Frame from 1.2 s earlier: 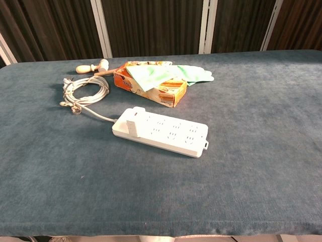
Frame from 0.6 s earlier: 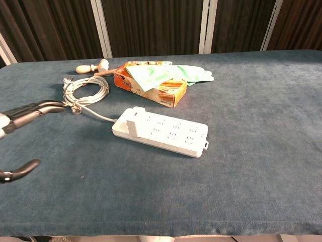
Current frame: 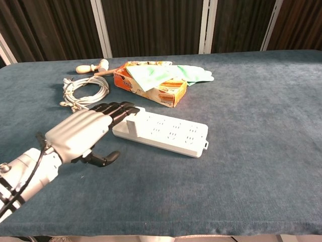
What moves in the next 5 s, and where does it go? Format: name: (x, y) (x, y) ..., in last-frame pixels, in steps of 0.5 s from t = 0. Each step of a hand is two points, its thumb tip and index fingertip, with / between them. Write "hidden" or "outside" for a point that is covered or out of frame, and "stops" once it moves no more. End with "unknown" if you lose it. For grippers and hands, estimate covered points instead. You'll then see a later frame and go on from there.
white charger plug: (134, 126) (134, 126) (134, 126) (134, 125) (134, 125) (134, 124) (136, 123) (137, 121) (136, 121) (134, 120) (136, 94)
white power strip: (160, 132) (160, 132) (160, 132) (160, 130) (160, 129) (159, 128) (161, 127) (162, 126) (160, 125) (157, 127) (158, 127)
left robot hand: (119, 152)/(139, 110) (136, 144)/(152, 104) (145, 142)/(161, 103) (145, 139)/(156, 105) (145, 137)/(155, 112) (147, 135)/(154, 116) (148, 134)/(155, 117) (149, 133)/(155, 117) (149, 131)/(154, 117) (146, 131)/(151, 118) (145, 106)/(150, 92)
right robot hand: outside outside outside outside outside outside outside (221, 168)/(187, 124) (204, 141)/(173, 130) (200, 145)/(169, 133) (204, 142)/(174, 134)

